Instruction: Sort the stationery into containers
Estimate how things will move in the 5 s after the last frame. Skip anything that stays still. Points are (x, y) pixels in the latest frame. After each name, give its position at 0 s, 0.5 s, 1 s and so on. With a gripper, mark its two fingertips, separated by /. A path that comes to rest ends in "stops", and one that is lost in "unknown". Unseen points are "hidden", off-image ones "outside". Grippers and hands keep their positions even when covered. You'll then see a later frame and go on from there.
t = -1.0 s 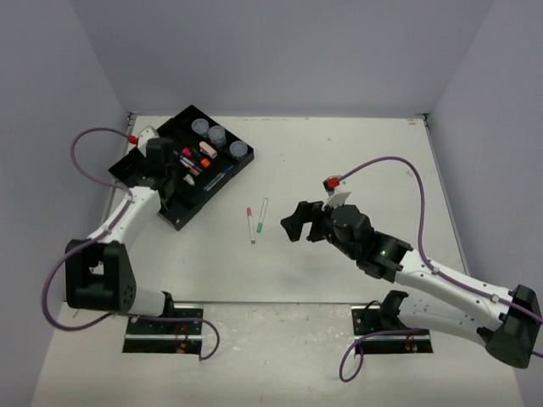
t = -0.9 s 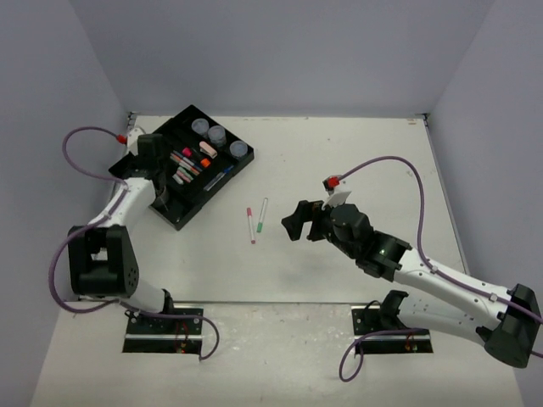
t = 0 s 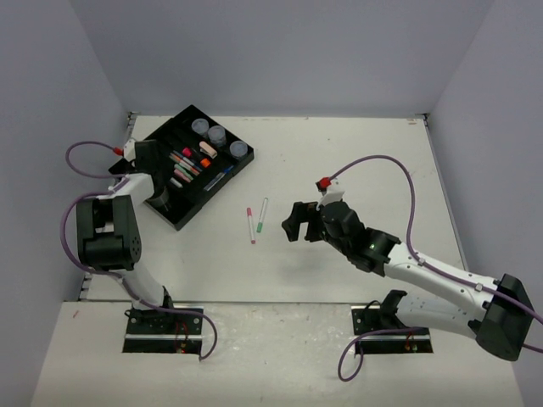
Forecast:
white marker with green cap: (262, 215) (262, 215) (262, 215) (263, 215) (267, 214) (268, 212) (270, 209) (267, 200) (207, 179) (174, 175) (169, 180)
robot's left gripper: (166, 176)/(168, 175) (158, 169)/(168, 156) (141, 162)/(164, 147) (151, 192)/(177, 182) (156, 193)/(182, 184) (223, 209)/(237, 209) (256, 206)/(262, 209) (277, 201)/(277, 201) (191, 164)/(192, 163) (159, 174)/(160, 173) (161, 174)/(163, 173)
robot's right gripper: (283, 223)/(310, 219) (278, 227)/(305, 222) (257, 213)/(276, 212) (259, 219)/(271, 219) (267, 223)/(268, 223) (283, 235)/(284, 235) (276, 218)/(277, 218) (271, 219)/(273, 218) (288, 217)/(313, 215) (289, 221)/(314, 219) (287, 224)/(312, 222)

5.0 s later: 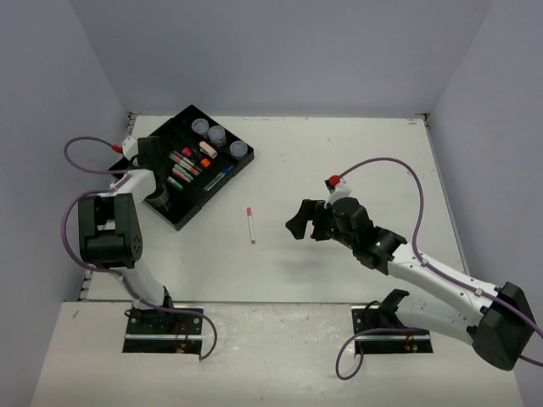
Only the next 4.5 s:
white marker with pink cap: (251, 226) (251, 226) (250, 219) (248, 212) (247, 204) (245, 197) (244, 190) (214, 176) (172, 176) (172, 176)
robot's left gripper: (162, 175)/(163, 173) (153, 167)/(168, 148) (127, 162)/(153, 149) (145, 191)/(174, 182) (184, 198)/(204, 193) (241, 204)/(249, 203) (256, 201)/(257, 201) (185, 159)/(186, 158) (161, 173)/(161, 173) (158, 175)/(162, 171)
robot's right gripper: (287, 224)/(312, 222) (281, 228)/(306, 225) (244, 221)/(262, 217) (253, 233)/(262, 230) (260, 233)/(261, 233) (256, 221)/(257, 221) (253, 223)/(253, 223) (265, 218)/(291, 213) (276, 220)/(302, 216) (275, 222)/(301, 217)

